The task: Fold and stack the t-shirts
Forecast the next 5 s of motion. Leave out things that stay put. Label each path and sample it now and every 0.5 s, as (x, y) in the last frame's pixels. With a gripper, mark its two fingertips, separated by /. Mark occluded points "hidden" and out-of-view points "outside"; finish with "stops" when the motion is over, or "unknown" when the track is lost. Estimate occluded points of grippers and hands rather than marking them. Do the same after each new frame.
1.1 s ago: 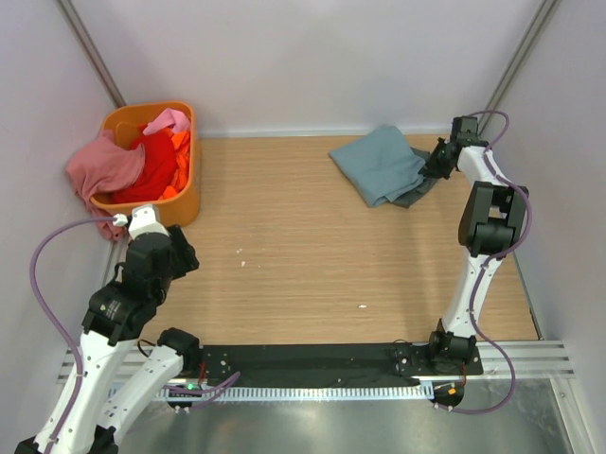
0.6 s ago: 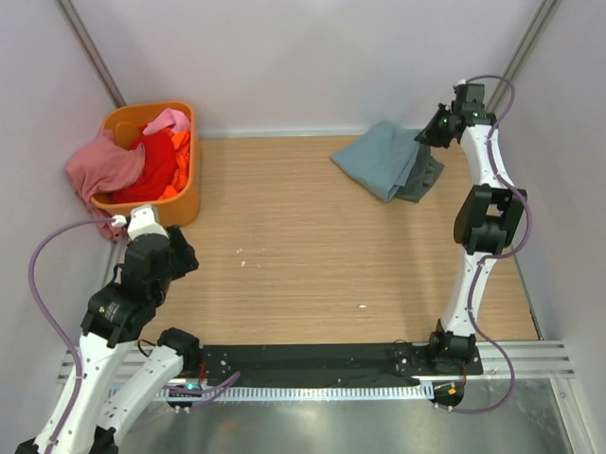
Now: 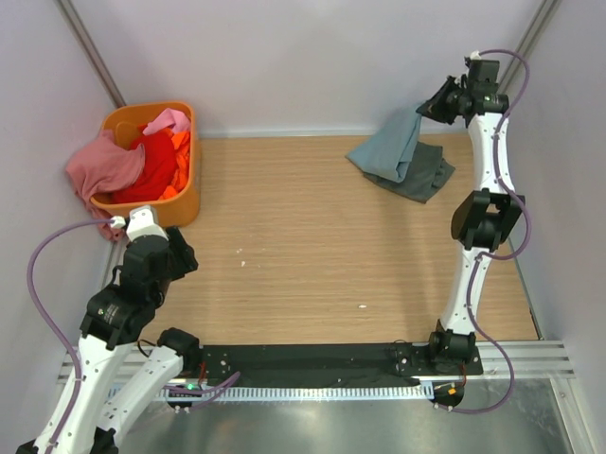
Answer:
blue folded t-shirt: (390, 149) (409, 158) (411, 162) (411, 163) (411, 163) (411, 163) (417, 157) (419, 174) (419, 177) stops
dark grey folded t-shirt: (411, 170) (414, 171) (414, 172) (414, 172) (414, 172) (414, 172) (417, 175) (420, 181) stops
robot's right gripper: (420, 111)/(420, 112) (454, 153)/(455, 154) (430, 167)/(447, 183) (410, 185)/(431, 197) (405, 198)/(421, 205) (412, 198)/(412, 198) (430, 162)/(430, 162) (419, 202)/(439, 206) (423, 163)/(425, 165) (432, 216)/(432, 217) (449, 182)/(474, 200)

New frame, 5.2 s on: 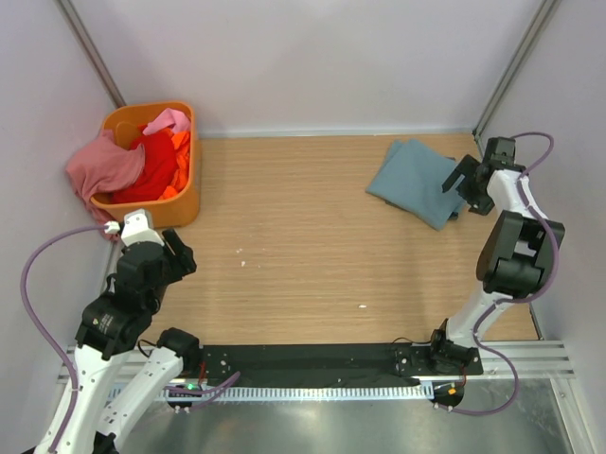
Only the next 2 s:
blue folded t-shirt: (419, 182) (422, 179) (434, 164) (442, 156) (442, 156)
dark grey folded t-shirt: (423, 184) (425, 181) (436, 166) (444, 158) (444, 158)
robot's right gripper: (446, 192)/(470, 209) (451, 206)/(454, 209) (476, 175)/(477, 176) (473, 160)/(492, 173) (503, 124)/(527, 145)

